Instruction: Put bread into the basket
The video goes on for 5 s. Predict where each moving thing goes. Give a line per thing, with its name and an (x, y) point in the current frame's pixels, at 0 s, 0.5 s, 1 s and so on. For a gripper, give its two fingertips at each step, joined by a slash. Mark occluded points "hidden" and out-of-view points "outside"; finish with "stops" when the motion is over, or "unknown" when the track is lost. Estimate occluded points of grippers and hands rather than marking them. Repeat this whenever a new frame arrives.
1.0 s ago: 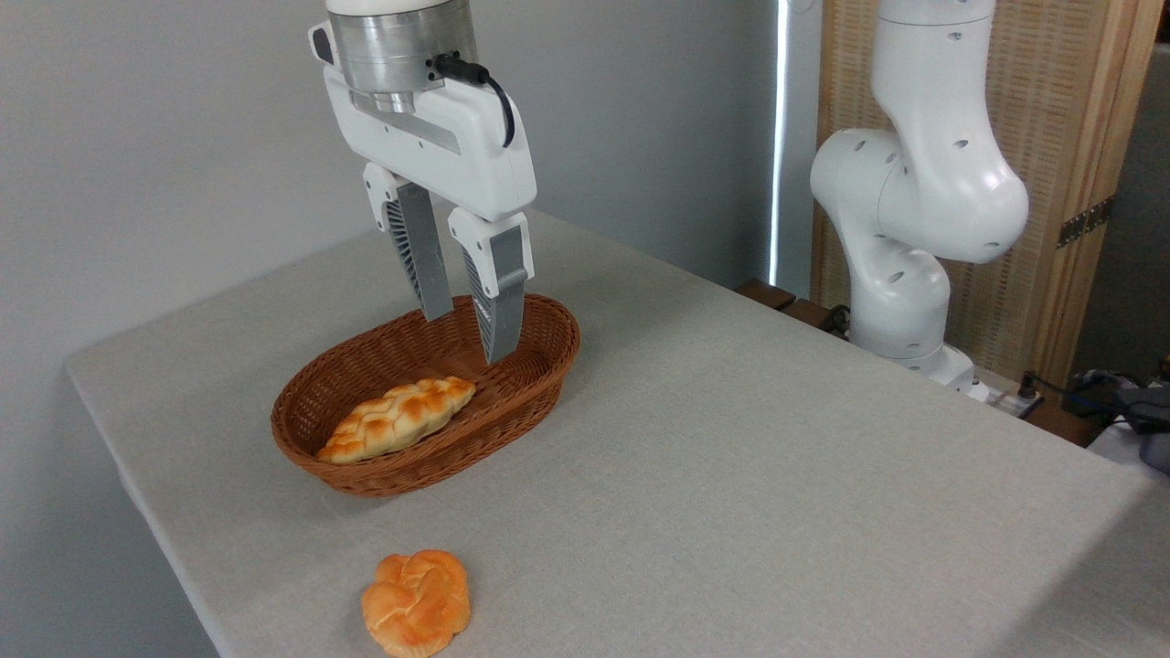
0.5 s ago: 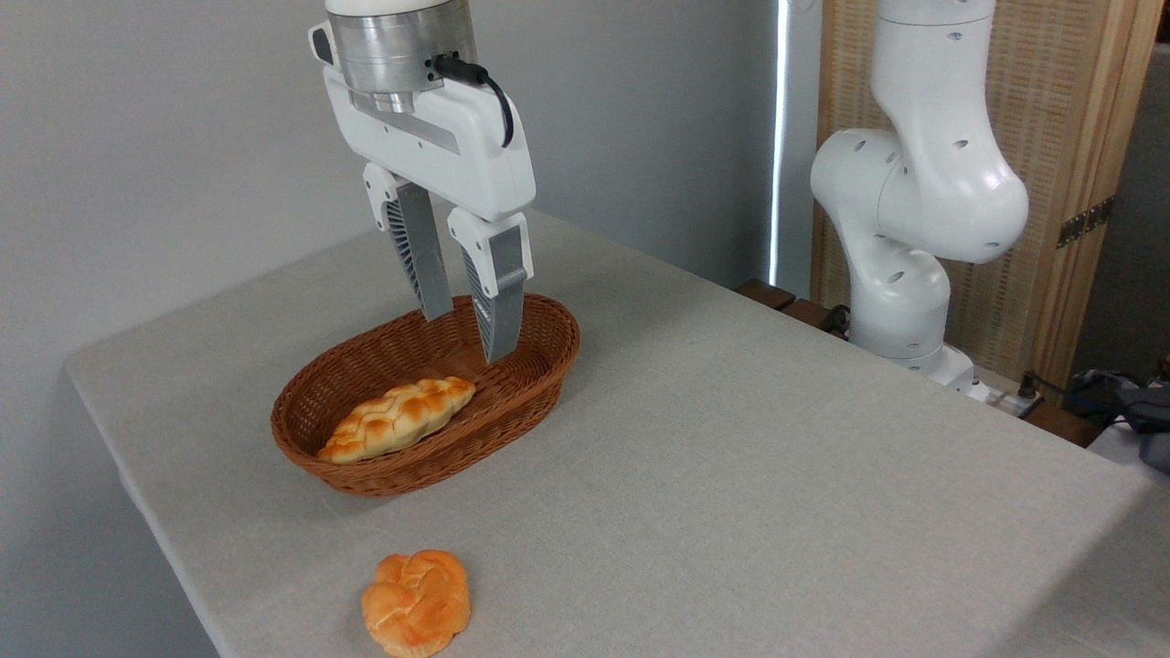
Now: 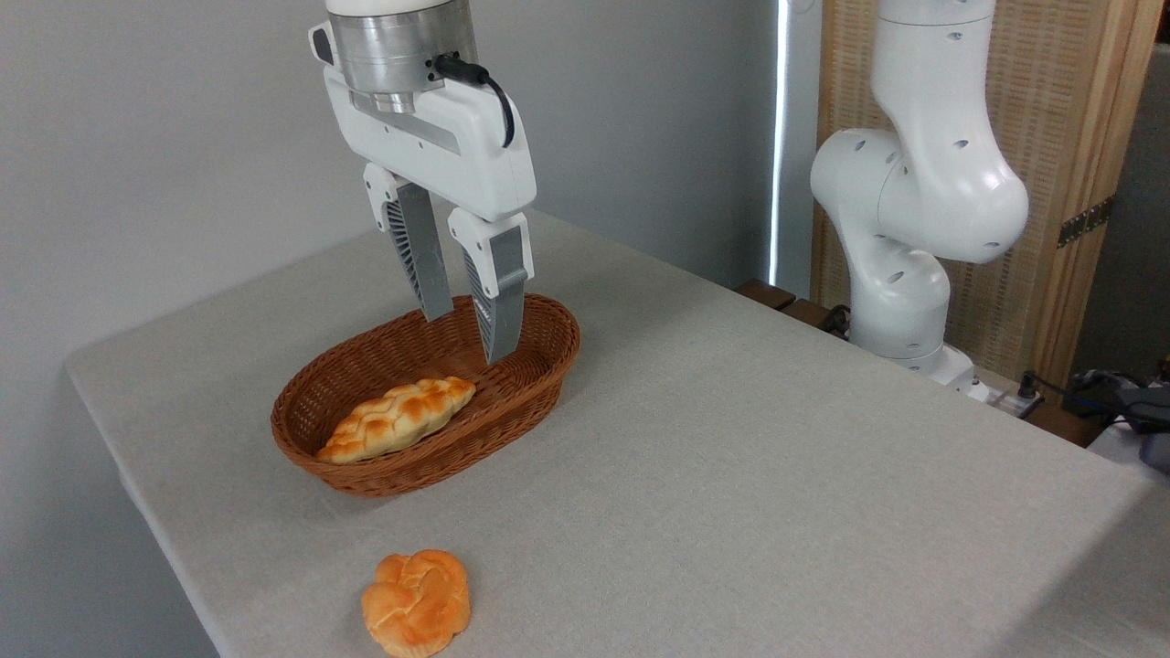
white gripper with grey fingers: (501, 358)/(439, 316) (501, 358)/(439, 316) (500, 358)/(439, 316) (490, 361)/(438, 315) (468, 388)/(439, 330) (447, 450)/(443, 384) (427, 524)/(445, 458) (407, 597)/(447, 532) (394, 636)/(443, 570) (401, 634)/(438, 576) (404, 624)/(437, 572)

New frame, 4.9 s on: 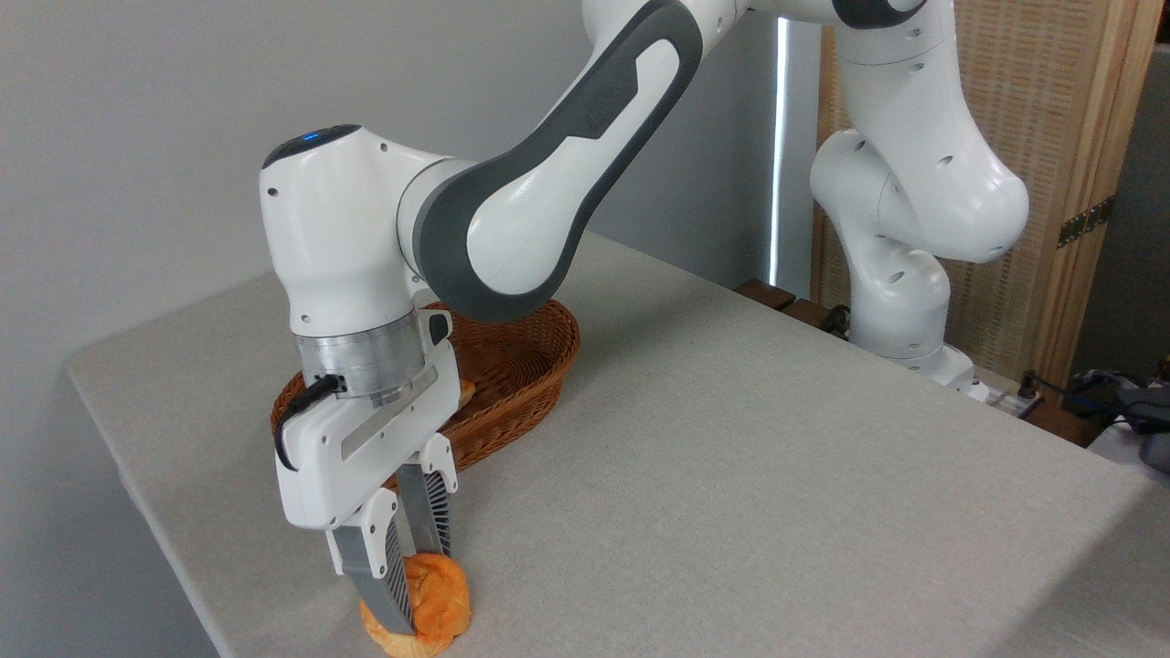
round knotted orange bread roll: (415, 605) (420, 576) (466, 380) (486, 312) (493, 295) (492, 310) (490, 326) (485, 337) stops
white gripper with grey fingers: (402, 632)/(437, 579) (413, 589)/(437, 541) (466, 389)/(475, 347) (491, 321)/(490, 290) (500, 302)/(494, 274) (498, 315)/(492, 285) (496, 328)/(489, 297) (478, 326)/(460, 287) (462, 304)/(423, 259) (479, 309)/(423, 267) (494, 321)/(431, 282)

